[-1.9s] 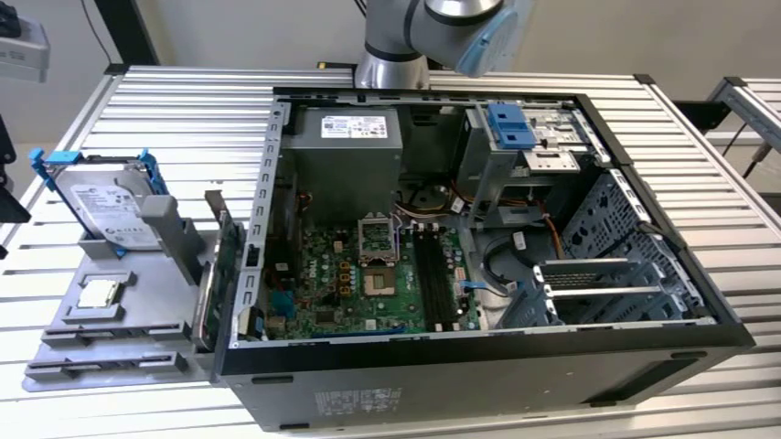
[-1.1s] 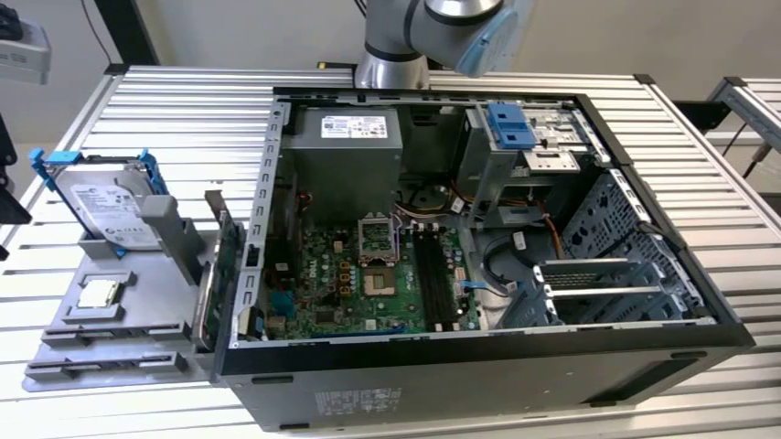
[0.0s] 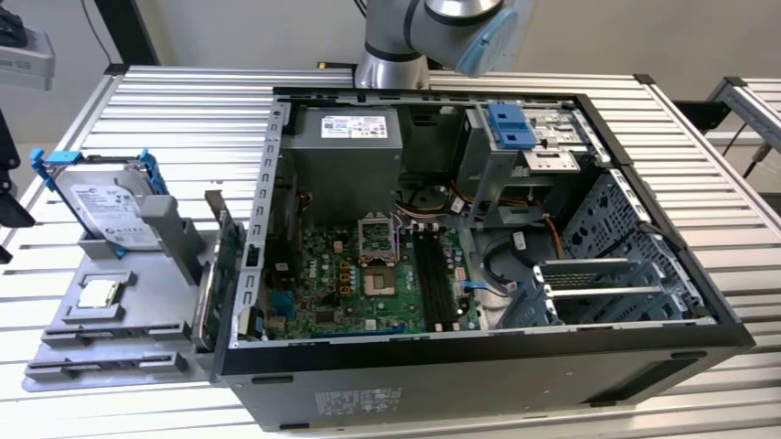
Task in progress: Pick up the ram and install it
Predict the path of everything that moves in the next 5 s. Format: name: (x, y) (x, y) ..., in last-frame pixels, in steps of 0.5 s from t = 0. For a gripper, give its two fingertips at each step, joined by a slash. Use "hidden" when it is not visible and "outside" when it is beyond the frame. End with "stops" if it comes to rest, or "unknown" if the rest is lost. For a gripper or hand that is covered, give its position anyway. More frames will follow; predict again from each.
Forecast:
gripper: (23, 203)/outside (24, 204)/outside (24, 204)/outside (24, 204)/outside (27, 206)/outside (30, 209)/outside (30, 210)/outside (30, 210)/outside (31, 210)/outside (36, 216)/outside (42, 222)/outside

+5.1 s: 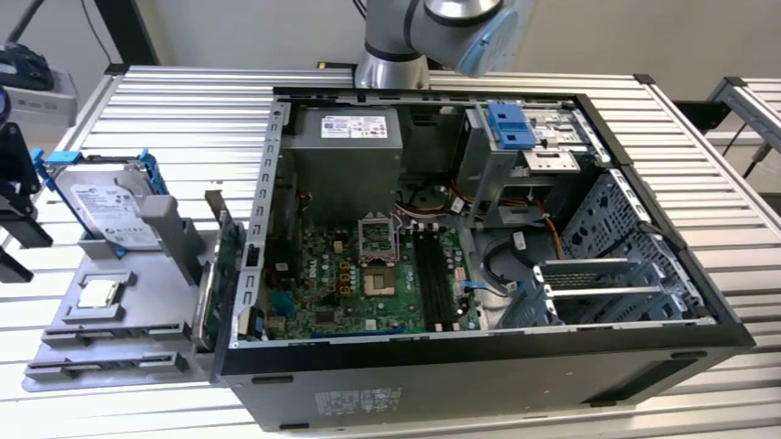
gripper: (43, 223)/outside (48, 229)/(0, 318) (53, 234)/(6, 322) (56, 238)/(11, 326) (56, 239)/(11, 327) (57, 240)/(12, 328) stops

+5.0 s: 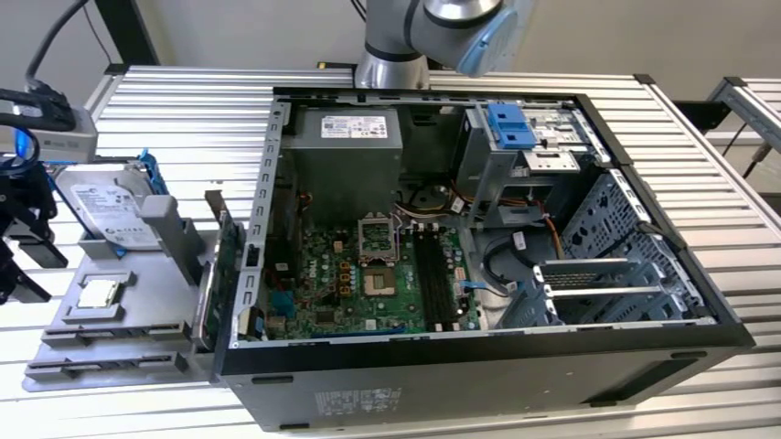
gripper: (60, 245)/(16, 332) (61, 254)/(17, 343) (64, 264)/(23, 352) (70, 271)/(33, 360) (73, 278)/(37, 367) (75, 285)/(41, 373) (80, 291)/(46, 379) (84, 297)/(52, 384) (86, 305)/(55, 393) (89, 313)/(59, 401) (93, 318)/(64, 405)

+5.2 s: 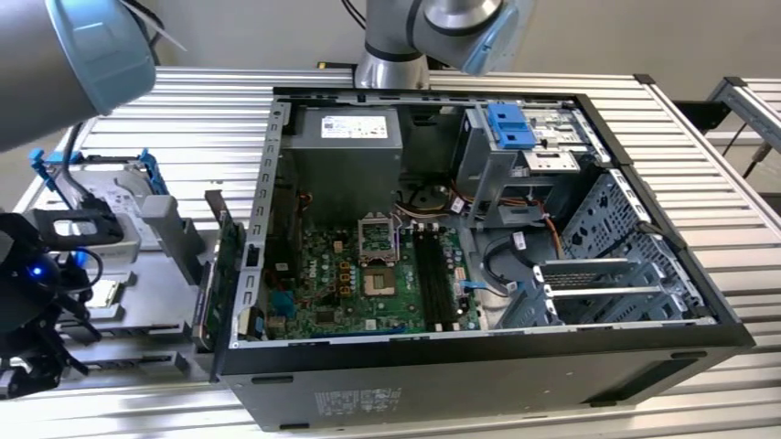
gripper: (95, 320)/(66, 407) (100, 325)/(73, 410) (106, 329)/(79, 413) (107, 330)/(82, 414) (107, 330)/(81, 414) (105, 330)/(79, 414) (105, 330)/(79, 414) (99, 373)/(99, 373) stops

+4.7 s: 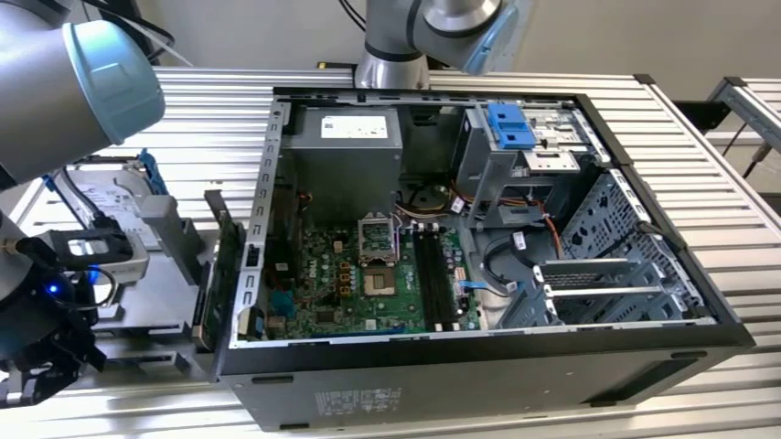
RAM stick: (104, 363) (101, 357) (97, 350) (92, 343) (87, 338) (82, 334) (77, 331) (72, 327) (66, 322) (56, 312) (44, 301)
gripper: (99, 373)/(99, 373) (92, 370)/(92, 370) (82, 364)/(82, 364) (70, 357)/(70, 357) (68, 355)/(68, 355) (68, 355)/(68, 355) (63, 353)/(63, 353) (48, 344)/(48, 344) (33, 336)/(33, 336) (16, 327)/(16, 327) outside

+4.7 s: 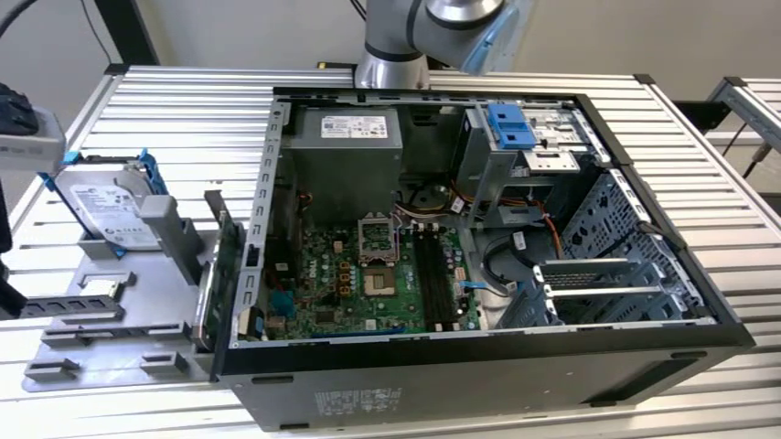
RAM stick: (51, 309) (40, 296) (29, 283) (17, 270) (6, 257) (1, 249) (0, 247) (0, 246) (7, 246) (29, 246) (53, 246)
gripper: (9, 323)/(9, 323) outside outside outside outside outside outside outside outside outside outside

